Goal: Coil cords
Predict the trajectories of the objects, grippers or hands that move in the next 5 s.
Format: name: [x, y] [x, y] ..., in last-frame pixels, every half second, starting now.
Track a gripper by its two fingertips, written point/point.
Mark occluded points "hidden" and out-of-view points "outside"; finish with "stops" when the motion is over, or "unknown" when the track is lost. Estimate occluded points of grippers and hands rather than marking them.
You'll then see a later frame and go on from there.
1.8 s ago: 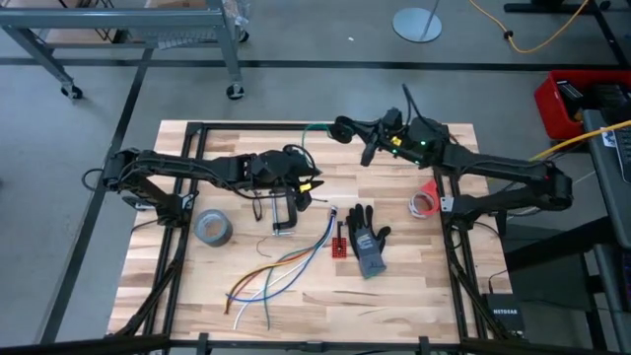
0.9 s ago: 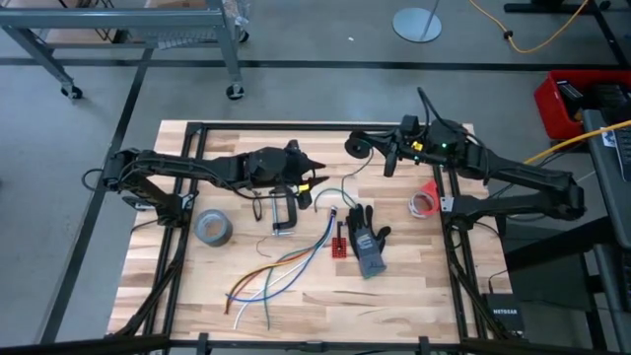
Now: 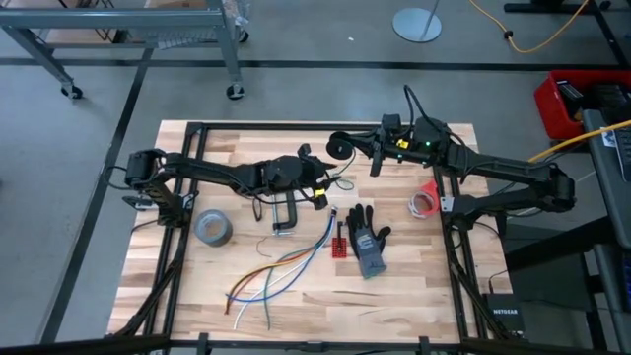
black spool: [339, 147] [339, 148] [341, 164] [344, 164] [346, 165] [345, 162] [344, 158] [334, 150] [325, 144] [326, 145] [330, 147]
green wire: [342, 178] [341, 179] [334, 183] [331, 182] [327, 181] [328, 178] [328, 174] [327, 171] [327, 171] [329, 174] [332, 179]
robot's left gripper: [337, 167]/[340, 177] [334, 172]/[334, 173] [325, 167]/[326, 167] [318, 167]/[318, 167] [312, 169]/[312, 169] [317, 156]/[317, 156] [325, 157]/[325, 157] [329, 157]/[329, 157] [332, 155]/[332, 155] [330, 162]/[330, 162] [328, 163]/[329, 164]
robot's right gripper: [347, 137]/[347, 137] [347, 139]/[347, 139] [346, 153]/[346, 153] [350, 152]/[350, 152] [352, 156]/[352, 155] [354, 155]/[354, 155] [351, 152]/[351, 152] [340, 142]/[340, 142] [332, 137]/[332, 137] [333, 130]/[333, 130] [336, 138]/[336, 138]

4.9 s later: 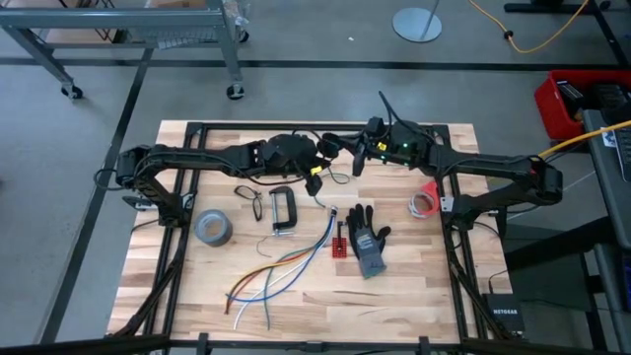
black spool: [329, 147] [331, 148] [342, 142] [342, 147] [342, 152] [343, 153] [344, 162] [348, 172] stops
green wire: [331, 177] [333, 190] [337, 183] [345, 186] [351, 187] [349, 188] [338, 190] [327, 191] [330, 185] [328, 182] [324, 181]
robot's left gripper: [329, 163]/[329, 164] [326, 162]/[330, 169] [330, 169]/[333, 176] [347, 185]/[349, 193] [349, 182]/[352, 189] [350, 184]/[351, 188] [341, 188]/[341, 188] [320, 183]/[320, 183] [318, 178]/[318, 178] [316, 168]/[316, 168] [317, 172]/[317, 172]
robot's right gripper: [337, 137]/[337, 137] [338, 139]/[338, 139] [350, 133]/[350, 133] [350, 136]/[350, 136] [349, 142]/[349, 142] [349, 142]/[349, 142] [351, 149]/[351, 149] [351, 162]/[351, 162] [357, 163]/[357, 163] [359, 167]/[359, 167] [355, 161]/[355, 161]

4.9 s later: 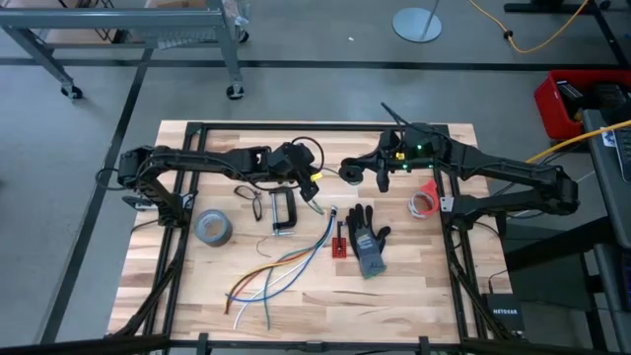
black spool: [351, 171] [352, 178] [358, 177] [350, 170] [336, 164] [324, 146] [328, 152] [335, 152] [334, 153] [341, 146] [344, 144]
green wire: [324, 181] [322, 180] [326, 177] [328, 177] [328, 178] [329, 175] [328, 179] [333, 178] [338, 178] [352, 176] [353, 173]
robot's left gripper: [317, 170]/[317, 170] [316, 167]/[316, 167] [317, 168]/[317, 168] [330, 163]/[330, 163] [336, 164]/[336, 164] [338, 168]/[338, 168] [334, 172]/[334, 172] [333, 171]/[335, 174] [333, 170]/[336, 178] [336, 172]/[339, 180] [349, 179]/[351, 186]
robot's right gripper: [356, 163]/[356, 163] [355, 169]/[355, 169] [364, 167]/[364, 167] [359, 166]/[359, 166] [342, 157]/[342, 157] [332, 137]/[332, 137] [335, 143]/[335, 143] [342, 144]/[342, 144] [341, 143]/[341, 143] [351, 135]/[351, 135] [352, 134]/[352, 134]

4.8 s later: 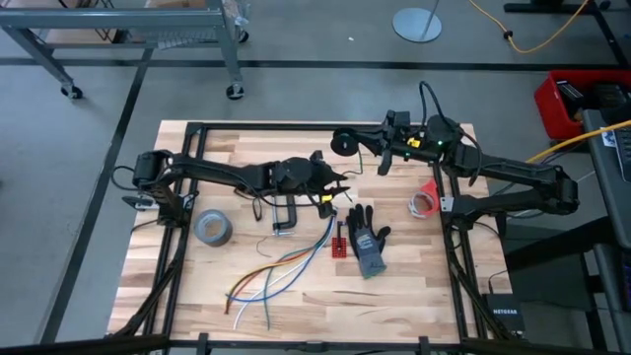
black spool: [344, 143] [345, 145] [345, 147] [346, 149] [347, 155] [353, 172] [361, 179] [365, 178] [357, 175] [339, 159] [338, 156]
green wire: [352, 173] [354, 174] [354, 174] [354, 174] [352, 176] [342, 185] [337, 186] [341, 180] [343, 177] stops
robot's left gripper: [347, 179]/[349, 187] [352, 174]/[353, 181] [354, 170]/[356, 177] [355, 171]/[357, 178] [352, 177]/[352, 177] [333, 187]/[333, 187] [324, 184]/[324, 184] [333, 175]/[333, 175] [342, 168]/[342, 168] [348, 173]/[348, 173] [342, 178]/[342, 178]
robot's right gripper: [353, 133]/[353, 133] [353, 135]/[353, 135] [353, 135]/[353, 135] [354, 132]/[354, 132] [352, 144]/[352, 144] [355, 161]/[355, 161] [364, 173]/[364, 173] [369, 168]/[369, 168] [360, 167]/[360, 167] [343, 152]/[343, 152] [346, 146]/[346, 146]

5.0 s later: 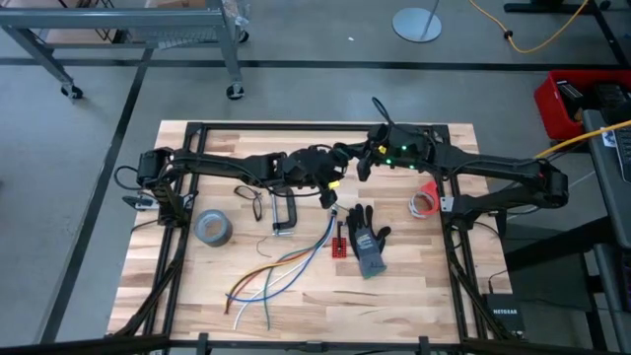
black spool: [338, 156] [341, 166] [343, 170] [343, 171] [342, 170] [341, 165] [339, 152] [338, 140] [337, 139] [337, 140] [340, 144]
green wire: [339, 175] [338, 181] [338, 183] [341, 184] [354, 181] [361, 176] [358, 167] [356, 159] stops
robot's left gripper: [342, 178]/[342, 178] [342, 178]/[342, 179] [340, 180]/[342, 183] [340, 180]/[342, 185] [339, 186]/[341, 191] [323, 197]/[325, 202] [341, 205]/[343, 210] [352, 188]/[354, 193] [355, 179]/[357, 185] stops
robot's right gripper: [346, 146]/[346, 146] [348, 159]/[348, 159] [349, 163]/[349, 163] [347, 164]/[347, 164] [346, 163]/[346, 163] [345, 161]/[345, 161] [346, 147]/[346, 147] [347, 132]/[347, 132] stops

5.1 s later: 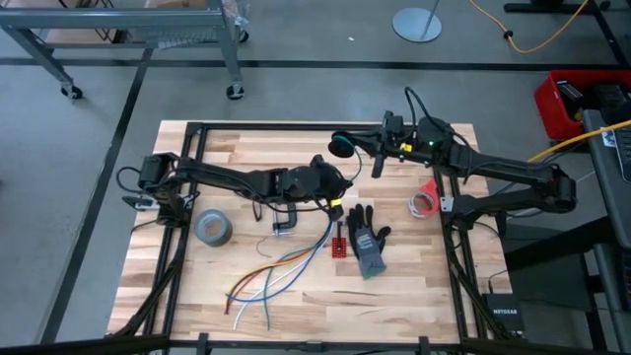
black spool: [341, 145] [348, 154] [355, 164] [353, 163] [361, 173] [356, 175] [353, 170] [350, 165] [347, 162] [344, 158] [342, 156]
green wire: [354, 159] [352, 163] [350, 167] [348, 165] [353, 174] [351, 172] [349, 167] [346, 163] [344, 160] [343, 156] [342, 153]
robot's left gripper: [353, 183]/[353, 183] [338, 178]/[338, 178] [338, 178]/[338, 179] [338, 180]/[338, 180] [336, 180]/[336, 180] [340, 164]/[340, 164] [342, 164]/[342, 164] [342, 163]/[342, 163] [343, 160]/[344, 161] [346, 160]/[347, 161] [343, 152]/[343, 154]
robot's right gripper: [348, 135]/[348, 135] [355, 164]/[355, 164] [363, 161]/[363, 161] [358, 153]/[358, 153] [365, 165]/[365, 165] [360, 169]/[360, 169] [355, 159]/[355, 159] [352, 155]/[352, 155] [351, 155]/[351, 155] [348, 150]/[348, 150] [348, 148]/[348, 148]

